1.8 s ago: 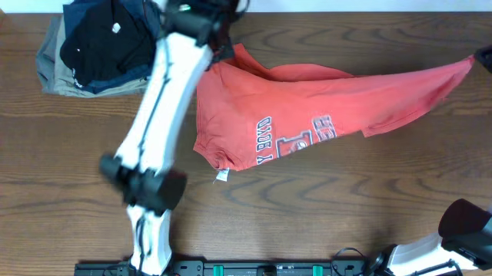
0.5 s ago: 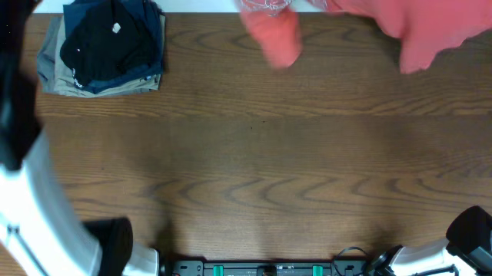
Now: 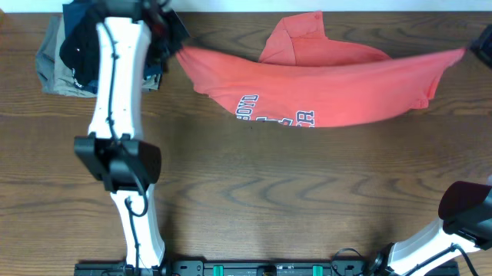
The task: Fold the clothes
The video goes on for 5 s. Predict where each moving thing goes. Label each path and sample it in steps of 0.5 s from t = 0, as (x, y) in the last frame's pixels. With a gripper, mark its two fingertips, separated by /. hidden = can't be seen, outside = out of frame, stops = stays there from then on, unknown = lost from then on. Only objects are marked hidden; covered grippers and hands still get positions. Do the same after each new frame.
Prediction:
red t-shirt: (317, 83) (319, 86) (320, 105) (322, 124) (322, 143) (317, 150) stops
robot's left gripper: (175, 51)/(175, 51) (158, 60)/(159, 59) (155, 122)/(157, 121) (153, 179)/(153, 178) (157, 209)/(159, 208) (145, 209)/(177, 189) (175, 141)/(208, 129) (203, 132)/(235, 130) (209, 131)/(237, 132) (224, 133)/(233, 134) (220, 130)/(221, 130)
robot's right gripper: (470, 46)/(470, 46) (473, 89)/(473, 89) (466, 129)/(466, 129) (460, 174)/(460, 174) (454, 180)/(457, 182) (441, 159)/(479, 194) (423, 153)/(457, 186) (404, 163)/(436, 192) stops

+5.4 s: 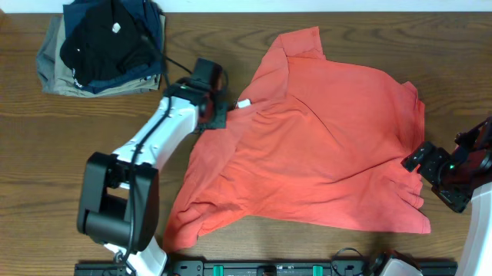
red t-shirt: (314, 149) (296, 140) (290, 140) (290, 140) (290, 140) (290, 140) (290, 140) (293, 139) (301, 136) stops
robot's left gripper: (211, 119)/(212, 119) (164, 115)/(165, 115) (133, 129)/(164, 114) (141, 141)/(172, 123) (143, 148)/(175, 131) (145, 149)/(176, 131) (145, 148)/(176, 131) (145, 148)/(176, 131) (145, 148)/(176, 131) (145, 150)/(176, 133) (143, 158)/(179, 142)
robot's right gripper: (404, 162)/(436, 190) (404, 162)/(436, 190) (406, 160)/(436, 187) (398, 118)/(427, 139) (411, 72)/(436, 88) (404, 87)/(423, 96) (400, 89)/(410, 92) (415, 90)/(415, 90) (459, 63)/(462, 65) (442, 66)/(477, 84) (450, 59)/(486, 88)

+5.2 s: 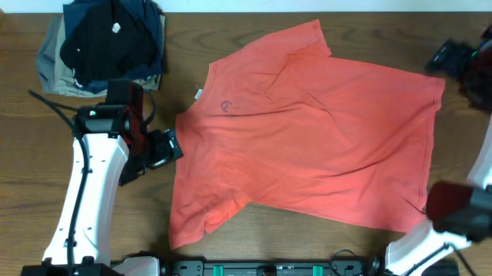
robot's left gripper: (139, 174)/(176, 157) (132, 204)/(170, 184) (160, 226)/(193, 208) (160, 231)/(192, 212) (165, 231)/(194, 208) (181, 231)/(189, 222) (186, 226)/(188, 224) stops
robot's right gripper: (429, 78)/(468, 105) (403, 152)/(439, 180) (390, 168)/(425, 196) (387, 168)/(422, 195) (384, 166)/(418, 193) (384, 166)/(418, 193) (410, 172)/(438, 206) (412, 203)/(427, 243) (426, 210)/(431, 248) (419, 220)/(422, 248) (419, 224)/(421, 243)

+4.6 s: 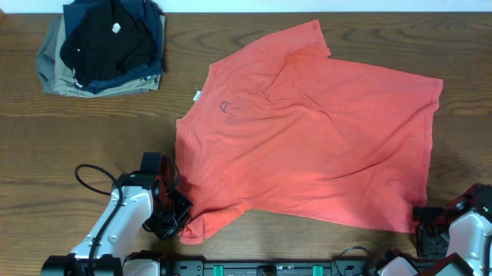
red t-shirt: (303, 136) (303, 136) (303, 136) (304, 135) (308, 133) (312, 130) (313, 124) (313, 118) stops
robot's left gripper: (186, 226)/(188, 224) (186, 226)/(188, 224) (186, 226)/(188, 224) (192, 230)/(193, 230) (185, 211)/(186, 211) (176, 186)/(177, 186) (180, 141)/(181, 140) (189, 107)/(190, 106) (199, 94)/(200, 94) (190, 102)/(212, 86) (190, 131)/(210, 120)
robot's right gripper: (416, 222)/(419, 249) (419, 225)/(421, 243) (419, 229)/(420, 236) (433, 226)/(433, 226) (442, 222)/(442, 222) (461, 211)/(461, 211) (458, 174)/(458, 174) (450, 153)/(450, 153) (442, 138)/(442, 138) (430, 120)/(450, 151) (412, 134)/(433, 157)

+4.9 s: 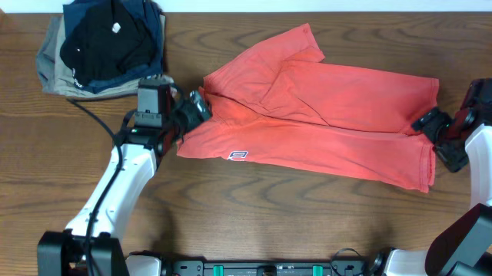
red t-shirt: (314, 115) (314, 115) (311, 116) (300, 126) (297, 134) stops
robot's left gripper: (184, 122)/(209, 106) (210, 144)/(210, 143) (202, 150)/(203, 149) (189, 178)/(189, 178) (183, 200)/(184, 199) (180, 174)/(205, 151) (167, 158)/(198, 143) (177, 142)/(189, 138) (178, 147)/(189, 143) (183, 139)/(184, 139) (181, 115)/(187, 112)
robot's right gripper: (417, 130)/(442, 158) (395, 157)/(400, 162) (383, 168)/(385, 170) (386, 179)/(388, 181) (414, 178)/(417, 181) (375, 146)/(401, 172) (358, 148)/(387, 168) stops

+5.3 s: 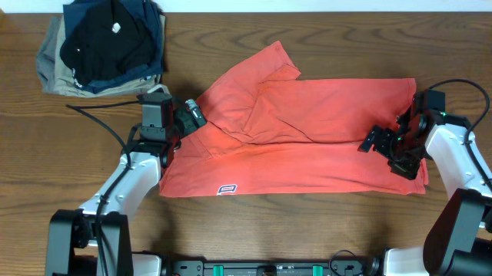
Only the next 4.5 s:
robot's left gripper: (170, 122)/(199, 106) (189, 161)/(218, 146) (206, 161)/(234, 145) (213, 150)/(232, 139) (220, 141)/(226, 138) (205, 151)/(226, 139) (213, 143)/(215, 142) (220, 104)/(221, 103) (202, 109)/(229, 93) (192, 80)/(229, 73)
robot's right gripper: (361, 149)/(391, 169) (361, 149)/(391, 169) (360, 151)/(390, 171) (361, 152)/(392, 172) (362, 152)/(392, 171) (362, 151)/(393, 171) (362, 151)/(393, 171) (363, 147)/(393, 167) (363, 147)/(394, 167) (386, 96)/(421, 114)

